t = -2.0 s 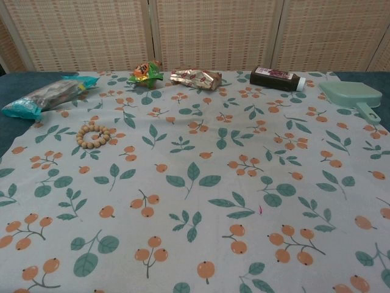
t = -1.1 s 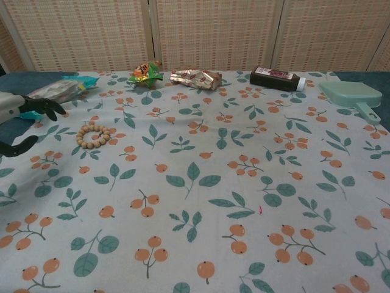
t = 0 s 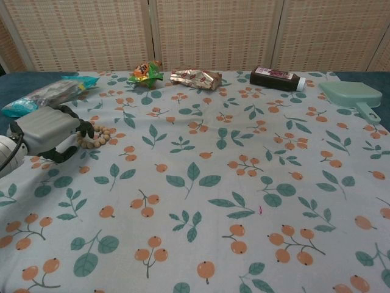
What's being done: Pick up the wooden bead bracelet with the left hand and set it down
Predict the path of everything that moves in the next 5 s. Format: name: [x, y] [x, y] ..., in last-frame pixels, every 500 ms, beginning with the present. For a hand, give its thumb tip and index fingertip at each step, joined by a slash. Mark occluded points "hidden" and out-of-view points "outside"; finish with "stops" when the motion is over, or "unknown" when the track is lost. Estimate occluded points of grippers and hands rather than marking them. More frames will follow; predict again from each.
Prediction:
wooden bead bracelet: [93, 136] [93, 136] [93, 137] [87, 139] [79, 138] [70, 135] [58, 126] [36, 111] [54, 91] [44, 86] [54, 96]
left robot hand: [76, 148]/[83, 136] [82, 151]/[86, 141] [81, 151]/[85, 142] [78, 152]/[83, 143] [75, 147]/[79, 141] [70, 134]/[74, 129] [57, 124]/[59, 117] [38, 106]/[34, 104] [56, 83]/[49, 85] [43, 75]/[40, 80] [44, 64]/[58, 86]

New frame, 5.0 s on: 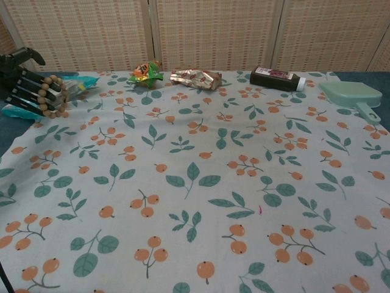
wooden bead bracelet: [54, 96] [75, 115] [76, 110] [76, 109] [78, 112] [79, 114] [81, 117] [83, 116] [86, 119] stops
left robot hand: [44, 64]/[58, 86] [62, 84]/[80, 106] [68, 86]/[80, 98] [66, 87]/[80, 98] [69, 91]/[83, 101] [73, 98]/[85, 103] [77, 107]/[87, 107] [76, 98]/[90, 106] [76, 92]/[92, 109] [82, 100]/[93, 108] [82, 106]/[93, 109]

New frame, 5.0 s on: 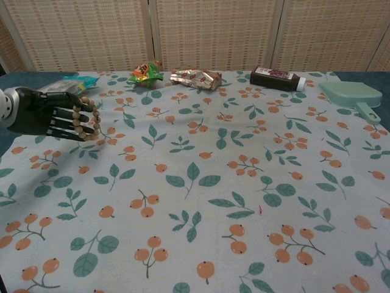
wooden bead bracelet: [87, 119] [88, 121] [95, 124] [95, 123] [91, 120] [92, 123] [95, 124] [96, 124] [96, 121] [96, 115] [98, 138]
left robot hand: [82, 106]/[93, 109] [83, 110]/[94, 112] [87, 114]/[100, 115] [87, 108]/[102, 112] [82, 93]/[96, 110] [86, 99]/[96, 113] [91, 105]/[97, 114] [93, 108]/[99, 115] [91, 107]/[100, 113] [89, 105]/[103, 109] [76, 129]/[96, 141]

